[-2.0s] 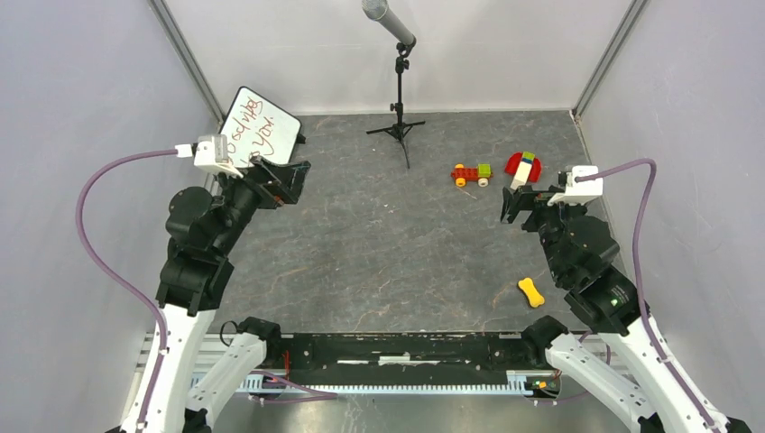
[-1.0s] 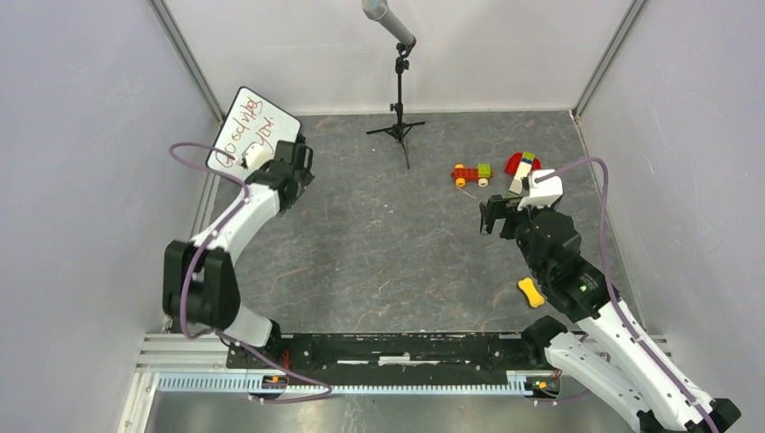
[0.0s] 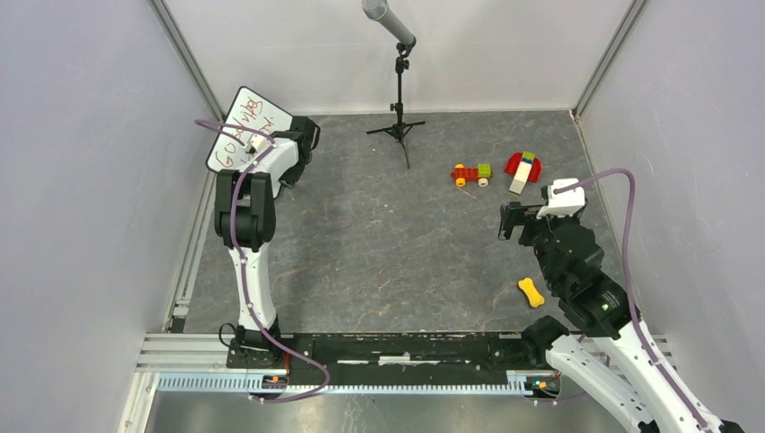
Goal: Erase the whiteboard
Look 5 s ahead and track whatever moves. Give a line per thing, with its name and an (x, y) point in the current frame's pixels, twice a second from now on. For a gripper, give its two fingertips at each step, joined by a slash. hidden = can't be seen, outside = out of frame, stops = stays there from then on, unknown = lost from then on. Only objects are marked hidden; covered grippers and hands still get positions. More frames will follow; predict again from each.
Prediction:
whiteboard with red writing: (253, 145) (257, 148) (266, 154) (310, 186) (344, 201) (345, 201) (345, 201) (345, 201) (349, 206) (357, 221) (385, 234)
robot's left gripper: (282, 185)/(287, 175) (287, 182)/(288, 178) (293, 194)/(294, 191) (334, 232)/(337, 229) (372, 263)/(391, 246) (355, 242)/(386, 228) (317, 164)/(356, 174) (322, 154)/(363, 172) (295, 148)/(339, 161) (296, 148)/(341, 160) (306, 149)/(349, 162)
robot's right gripper: (502, 205)/(543, 202) (492, 204)/(531, 200) (476, 214)/(513, 208) (473, 216)/(509, 209) (469, 225)/(504, 218) (458, 238)/(490, 228) (400, 263)/(421, 246) (362, 260)/(376, 245) (365, 254)/(368, 250) (385, 270)/(386, 268) (417, 291)/(433, 273)

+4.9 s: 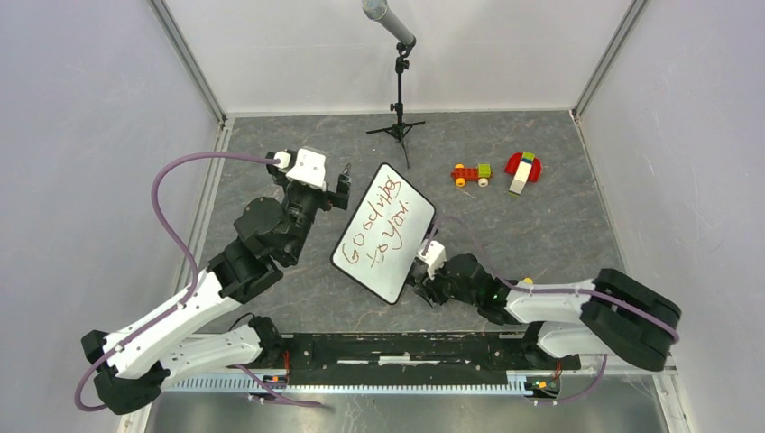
robot's left gripper: (305, 149)/(348, 162) (309, 150)/(352, 164) (311, 151)/(353, 165) (311, 151)/(353, 165) (312, 151)/(354, 166) (317, 152)/(358, 167) (316, 152)/(358, 167) (315, 152)/(357, 167) (317, 153)/(359, 168) (321, 155)/(362, 170) (340, 158)/(378, 176)
robot's right gripper: (415, 289)/(424, 277) (454, 271)/(486, 264) (517, 262)/(549, 276) (509, 282)/(540, 299) (491, 277)/(518, 288) (469, 274)/(500, 280) (487, 267)/(507, 275) (487, 259)/(510, 265) (491, 258)/(509, 263) (495, 262)/(509, 267) (493, 260)/(503, 262)

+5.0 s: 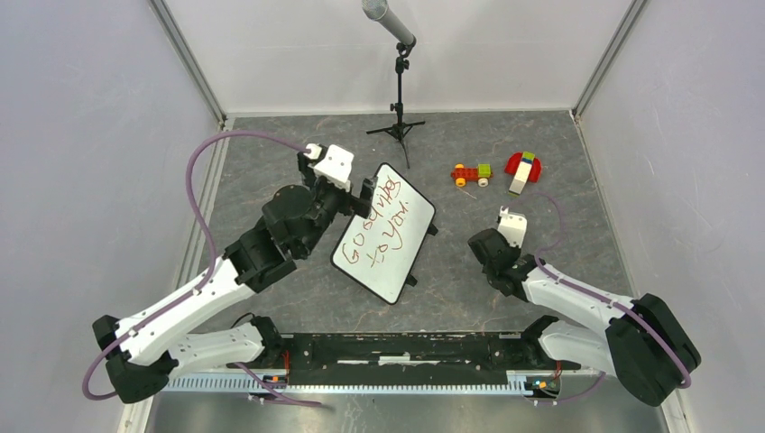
yellow bone-shaped eraser: hidden (460, 244) (414, 209) (395, 187) (394, 187) (395, 187) (400, 191) (404, 187) (407, 184) (402, 176) (396, 173)
robot's left gripper: (337, 158)/(376, 176) (337, 149)/(367, 151) (366, 173)/(380, 169) (373, 172)/(380, 170) (376, 177)/(379, 176) stops
robot's right gripper: (494, 261)/(503, 263) (457, 251)/(466, 249) (410, 211)/(417, 208) (391, 187)/(398, 186) (387, 186)/(402, 184) (388, 184)/(400, 182) (390, 186)/(397, 185) (402, 189)/(410, 188) (385, 172)/(392, 171) (397, 175)/(404, 176) (386, 167)/(393, 168)

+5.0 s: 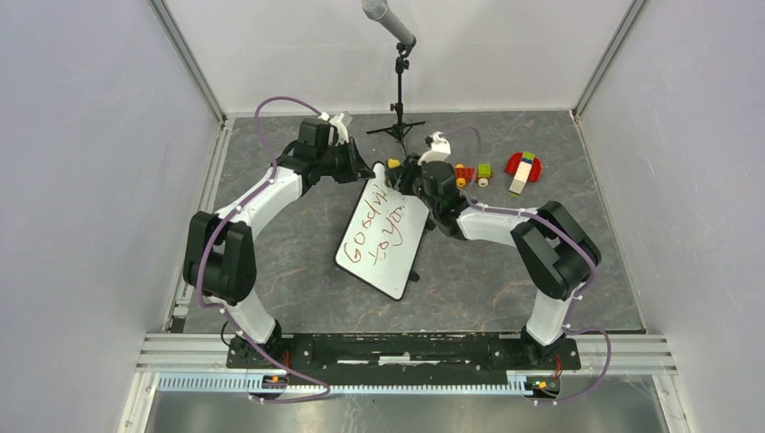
yellow bone-shaped eraser: (396, 172) (421, 197) (416, 196) (388, 178) (397, 192) (402, 198) (386, 190) (370, 190) (386, 205) (398, 207) (410, 209)
robot's right gripper: (390, 170)/(397, 171) (410, 193)/(417, 194) (398, 189)/(405, 190) (384, 181)/(391, 182) (386, 187)/(393, 188) (400, 199)/(407, 199) (381, 192)/(388, 188) (364, 194)/(369, 189) (381, 206)/(386, 202) (369, 191)/(376, 188) (392, 206)/(399, 204)

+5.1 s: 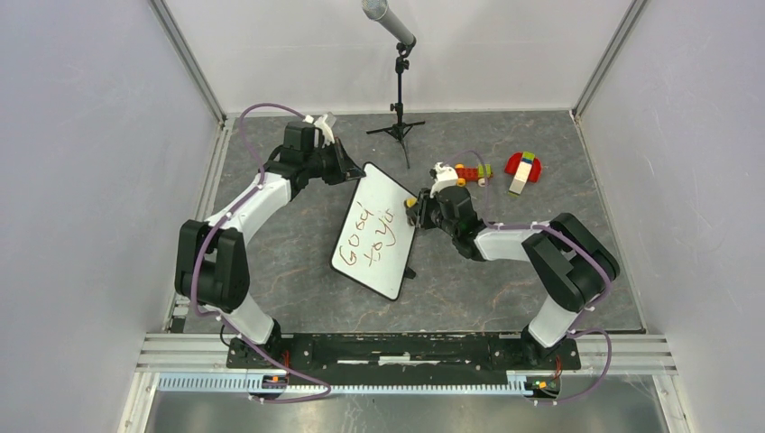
yellow bone-shaped eraser: (414, 209) (383, 206) (405, 224) (377, 202) (401, 216) (377, 209) (377, 208) (385, 210) (392, 211) (376, 207) (397, 214)
robot's right gripper: (407, 211)/(414, 209) (370, 206)/(377, 204) (406, 230)/(413, 229) (366, 202)/(373, 200) (392, 213)/(399, 211) (370, 214)/(387, 206) (368, 213)/(381, 206) (373, 209)/(380, 205) (388, 213)/(395, 211) (363, 203)/(370, 200) (402, 216)/(409, 215)

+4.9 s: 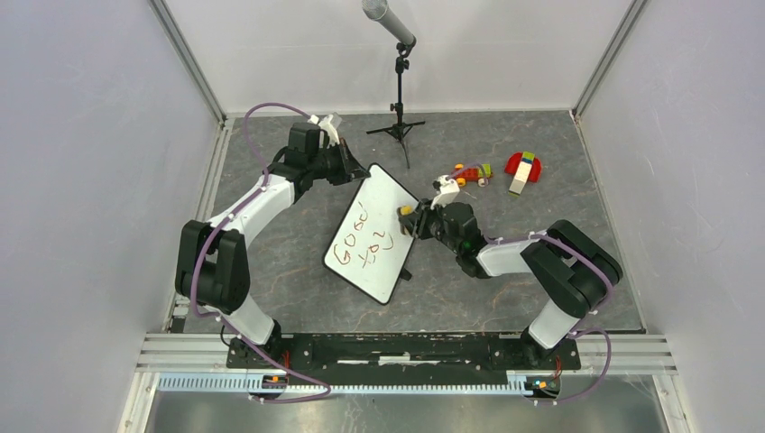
yellow bone-shaped eraser: (409, 218) (365, 203) (374, 207) (373, 195) (366, 204) (365, 210) (372, 217) stops
robot's left gripper: (369, 175)/(369, 175) (369, 175)/(369, 175) (369, 175)/(369, 175) (368, 176)/(369, 176) (369, 177)/(369, 176) (360, 181)/(375, 177) (320, 214)/(339, 210) (318, 245)/(336, 241) (311, 262)/(331, 254) (323, 260)/(329, 257) (331, 254)/(332, 253)
robot's right gripper: (400, 218)/(407, 216) (353, 202)/(360, 199) (377, 208)/(384, 205) (352, 202)/(359, 197) (352, 207)/(358, 201) (361, 210)/(367, 205) (369, 221)/(375, 215) (370, 224)/(376, 219) (371, 227)/(377, 222) (373, 226)/(379, 221) (359, 219)/(371, 208)

